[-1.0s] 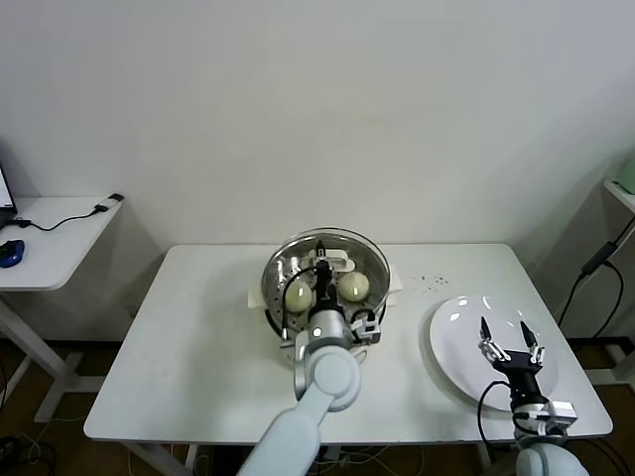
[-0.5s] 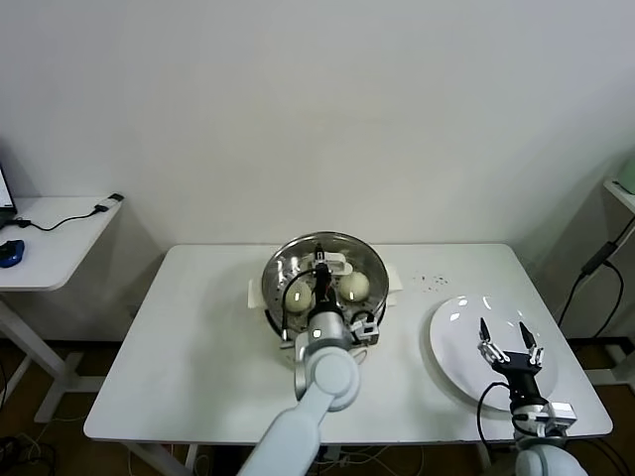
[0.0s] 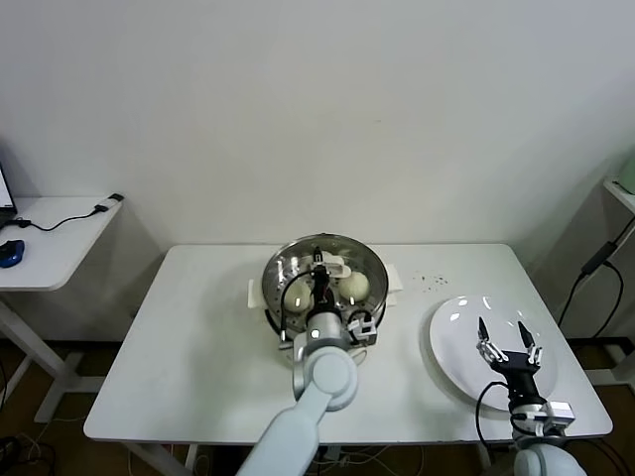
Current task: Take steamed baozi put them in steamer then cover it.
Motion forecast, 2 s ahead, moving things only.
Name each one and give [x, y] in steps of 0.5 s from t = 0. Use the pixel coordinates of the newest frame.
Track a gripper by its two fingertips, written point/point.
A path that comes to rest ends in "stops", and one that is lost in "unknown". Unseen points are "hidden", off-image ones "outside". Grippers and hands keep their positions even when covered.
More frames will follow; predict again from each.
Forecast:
robot's left gripper: [314, 247]/[314, 250] [315, 249]/[315, 253] [320, 245]/[324, 267] [300, 241]/[313, 272] [226, 238]/[253, 265]
robot's right gripper: [517, 322]/[478, 318] [516, 323]/[478, 319] [515, 323]/[477, 319] [508, 326]/[471, 321] [486, 327]/[448, 325]

